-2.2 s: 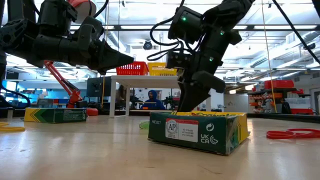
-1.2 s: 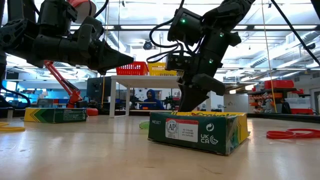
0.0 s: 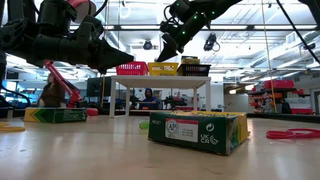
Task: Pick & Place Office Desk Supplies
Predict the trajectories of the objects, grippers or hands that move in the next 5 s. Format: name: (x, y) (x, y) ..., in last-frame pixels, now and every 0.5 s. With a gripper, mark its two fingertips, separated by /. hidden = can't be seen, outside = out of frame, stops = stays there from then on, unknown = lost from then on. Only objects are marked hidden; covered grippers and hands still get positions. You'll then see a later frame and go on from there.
red rubber band: hidden hidden hidden hidden hidden hidden (198, 104) (183, 91) (173, 78) (149, 33) (138, 36)
robot's left gripper: (134, 59)/(133, 59) (134, 59)/(134, 59) (137, 60)/(137, 60) (145, 67)/(145, 67) (150, 77)/(150, 77) (155, 80)/(155, 79) (165, 81)/(168, 79) (182, 80)/(186, 81) (170, 73)/(170, 73) (147, 20)/(147, 20) (137, 32)/(137, 32)
robot's right gripper: (157, 61)/(157, 61) (158, 47)/(160, 48) (185, 44)/(185, 44) (205, 86)/(205, 87) (202, 121)/(202, 119) (203, 123)/(203, 123) (193, 87)/(193, 87) (184, 75)/(184, 75) (182, 71)/(182, 71) (180, 67)/(180, 69) (181, 67)/(181, 67)

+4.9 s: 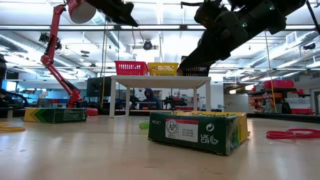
robot's left gripper: (138, 26)/(138, 26) (138, 55)/(138, 55) (135, 58)/(138, 58) (132, 54)/(134, 53) (137, 36)/(136, 33) (131, 31)/(129, 29) (120, 36)/(117, 33) (119, 37)/(117, 34) (119, 36)/(117, 33) (119, 37)/(117, 34) (118, 42)/(116, 39)
robot's right gripper: (181, 67)/(181, 67) (181, 67)/(181, 67) (180, 68)/(180, 68) (180, 67)/(180, 68) (183, 72)/(182, 72) (184, 73)/(184, 73) (244, 102)/(243, 108) (232, 126)/(232, 131) (229, 127)/(229, 127) (221, 94)/(221, 94) (238, 104)/(238, 109)

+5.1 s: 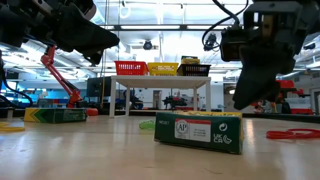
yellow and green crayon box: (199, 132) (195, 132) (192, 132) (192, 132) (192, 131) (193, 130) (190, 123) (189, 102) (199, 97) (206, 93) (207, 95)
robot's left gripper: (118, 42)/(116, 39) (118, 42)/(116, 39) (145, 47)/(142, 44) (168, 128)/(166, 128) (164, 148)/(163, 148) (163, 149)/(162, 150) (161, 139)/(157, 142) (141, 104)/(120, 105) (122, 87)/(101, 89) (110, 89)/(97, 88) (125, 78)/(118, 75)
robot's right gripper: (235, 101)/(236, 108) (230, 119)/(232, 127) (223, 119)/(224, 128) (226, 119)/(228, 130) (227, 115)/(230, 131) (225, 107)/(226, 118) (221, 106)/(221, 107) (216, 81)/(216, 81) (218, 62)/(218, 62) (221, 53)/(221, 53) (222, 58)/(222, 61)

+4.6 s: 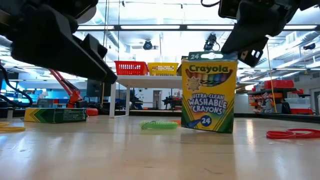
yellow and green crayon box: (209, 93) (206, 96) (211, 109) (215, 120) (214, 120) (213, 121) (208, 101) (196, 54) (191, 43) (191, 55) (191, 60)
robot's left gripper: (114, 81)/(103, 78) (126, 77)/(119, 74) (126, 77)/(120, 74) (107, 81)/(102, 76) (115, 80)/(110, 75) (112, 82)/(108, 77) (120, 83)/(117, 80) (137, 89)/(136, 87) stops
robot's right gripper: (223, 53)/(223, 53) (220, 58)/(220, 62) (207, 38)/(210, 55) (228, 87)/(229, 93) (221, 106)/(223, 111) (220, 115)/(221, 116) (215, 97)/(215, 97) (199, 40)/(199, 40) (194, 27)/(194, 27) (192, 44)/(192, 44) (192, 49)/(192, 49)

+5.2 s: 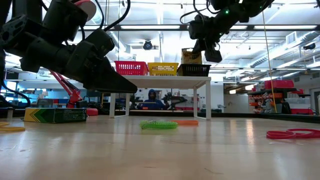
robot's right gripper: (193, 52)/(193, 52) (193, 52)/(193, 52) (194, 54)/(193, 50) (199, 36)/(201, 29) (202, 43)/(205, 44) (196, 49)/(197, 49) (198, 55)/(199, 55) (199, 54)/(199, 54) (198, 55)/(198, 55) (197, 58)/(197, 58) (196, 50)/(196, 49)

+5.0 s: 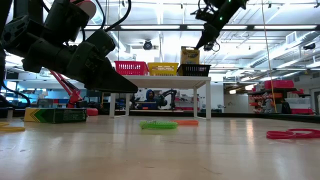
orange rubber band: (184, 123) (184, 123) (184, 123) (184, 123) (184, 123) (184, 123) (172, 99) (140, 47) hidden hidden hidden
robot's left gripper: (137, 91)/(136, 90) (137, 91)/(136, 90) (137, 91)/(136, 90) (139, 92)/(139, 90) (152, 95)/(152, 95) (177, 118)/(177, 120) (174, 109)/(174, 109) (144, 43)/(144, 43) (135, 62)/(136, 62) (136, 52)/(137, 51) (100, 67)/(100, 67)
robot's right gripper: (196, 50)/(196, 49) (199, 55)/(199, 55) (197, 55)/(197, 55) (202, 37)/(203, 37) (208, 48)/(208, 48) stops

